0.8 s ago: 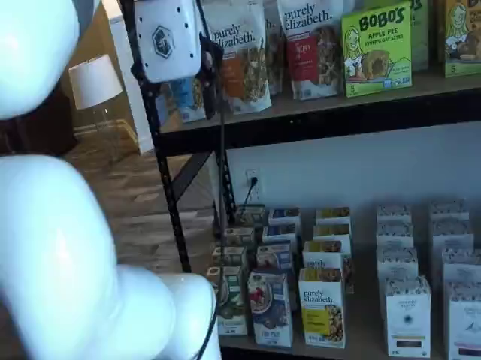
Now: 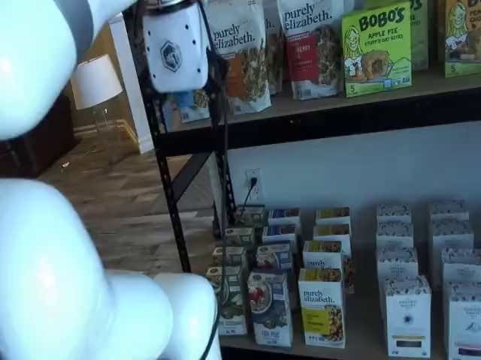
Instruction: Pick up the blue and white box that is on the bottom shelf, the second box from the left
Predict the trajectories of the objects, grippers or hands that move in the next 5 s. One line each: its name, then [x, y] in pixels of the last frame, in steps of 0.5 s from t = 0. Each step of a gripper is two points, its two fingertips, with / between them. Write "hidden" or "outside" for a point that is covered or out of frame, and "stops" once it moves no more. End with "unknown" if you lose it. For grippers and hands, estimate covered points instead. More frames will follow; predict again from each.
gripper: [171, 124]/[214, 121] [183, 148]/[223, 143] [192, 177]/[230, 173] [201, 206]/[238, 203] [205, 239]/[239, 237] [210, 263]/[244, 264] [219, 283]/[252, 285] [220, 299]/[252, 301] [225, 304]/[256, 305] [234, 292]/[263, 292] [244, 285]/[271, 285]

